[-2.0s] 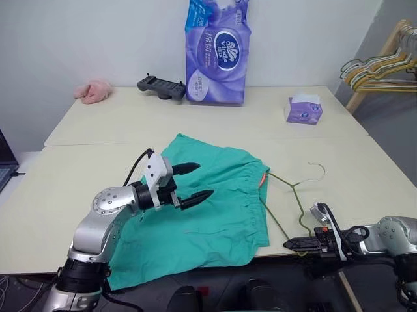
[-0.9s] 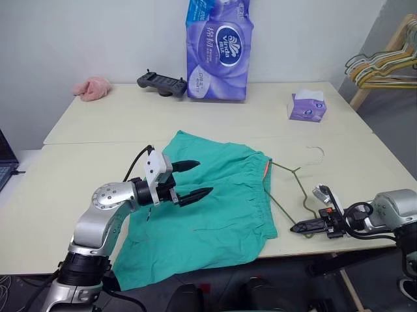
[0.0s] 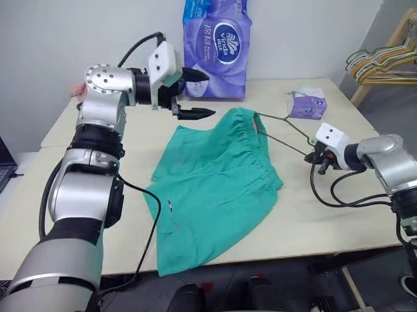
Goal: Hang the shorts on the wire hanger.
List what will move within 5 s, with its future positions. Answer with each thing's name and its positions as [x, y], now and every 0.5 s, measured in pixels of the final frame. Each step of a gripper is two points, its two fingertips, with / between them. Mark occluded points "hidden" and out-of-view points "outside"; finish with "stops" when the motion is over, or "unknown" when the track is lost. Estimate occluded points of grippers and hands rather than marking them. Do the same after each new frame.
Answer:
green shorts: [212, 187] [206, 181] [206, 182] [205, 184] [205, 184] [197, 187] [199, 186] [194, 189] [194, 189] [195, 190] [204, 196]
green wire hanger: [281, 130] [259, 114] [255, 114] [248, 113] [246, 113] [229, 118] [221, 109] [214, 110] [212, 111] [211, 112] [208, 142]
left gripper: [210, 78]/[216, 112] [225, 97]/[223, 129] [222, 101]/[220, 128] [218, 111]/[216, 124] [217, 116]/[216, 121] [196, 125]/[195, 129] [195, 127]/[196, 133] [191, 133]/[192, 138] [190, 135]/[190, 139] [189, 136]/[190, 141] [185, 161]/[185, 166]
right gripper: [306, 157]/[304, 159] [295, 133]/[293, 135] [294, 129]/[293, 131] [291, 123]/[289, 125] [291, 122]/[289, 125] [314, 124]/[300, 148] [289, 161]/[274, 175] [259, 158]/[245, 164] [242, 157]/[239, 159] [248, 158]/[246, 161] [268, 157]/[266, 161]

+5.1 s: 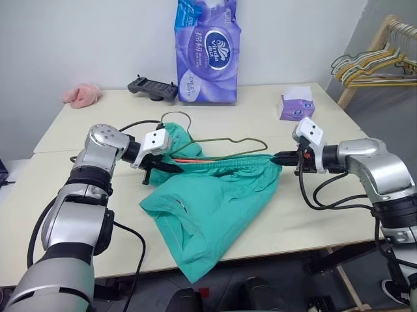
green shorts: [206, 197] [208, 198] [208, 198] [208, 197] [208, 196] [212, 193] [216, 190] [215, 190] [215, 190] [216, 188] [217, 186]
green wire hanger: [207, 148] [208, 153] [208, 156] [209, 157] [210, 155] [212, 152] [214, 150] [214, 150] [212, 149] stops
left gripper: [184, 166]/[184, 171] [182, 168]/[182, 173] [181, 169]/[181, 174] [178, 167]/[177, 172] [180, 162]/[179, 166] [182, 159]/[181, 164] [184, 156]/[184, 161] [185, 156]/[185, 161] [183, 156]/[183, 160] [183, 156]/[182, 160] [185, 147]/[185, 161]
right gripper: [272, 157]/[270, 161] [272, 161]/[270, 163] [271, 162]/[269, 165] [266, 157]/[264, 161] [259, 152]/[257, 157] [256, 146]/[255, 163] [254, 140]/[252, 170] [255, 145]/[251, 176] [254, 153]/[253, 178] [253, 158]/[252, 163] [255, 157]/[254, 161]

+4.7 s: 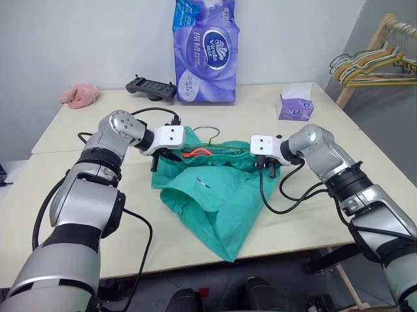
green shorts: [216, 187] [218, 185] [228, 177] [261, 164] [337, 165] [393, 185] [415, 249] [414, 250] [413, 256] [413, 260] [414, 255]
green wire hanger: [211, 148] [214, 144] [236, 131] [288, 120] [346, 116] hidden hidden hidden hidden hidden hidden
left gripper: [183, 156]/[182, 161] [187, 140]/[187, 161] [187, 123]/[192, 147] [205, 114]/[217, 138] [246, 119]/[263, 141] [292, 129]/[308, 158] [327, 131]/[344, 164] [334, 129]/[353, 163] [340, 130]/[359, 166] [345, 129]/[363, 168] [348, 126]/[366, 164]
right gripper: [253, 158]/[253, 162] [256, 156]/[255, 161] [272, 154]/[270, 159] [305, 157]/[302, 162] [340, 164]/[337, 170] outside outside outside outside outside outside

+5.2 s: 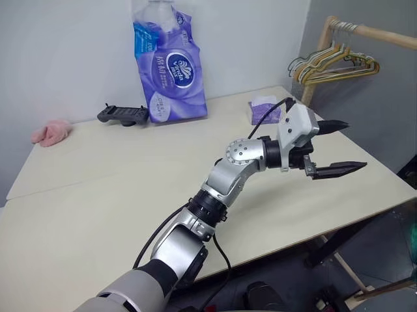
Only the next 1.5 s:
green shorts: [414, 253] [412, 254] [413, 216] hidden
left gripper: [349, 125]/[367, 163] [324, 123]/[343, 155] [206, 134]/[235, 136] [147, 163]/[182, 162]
right gripper: outside outside [348, 137]/[313, 141] [296, 146]/[265, 151]

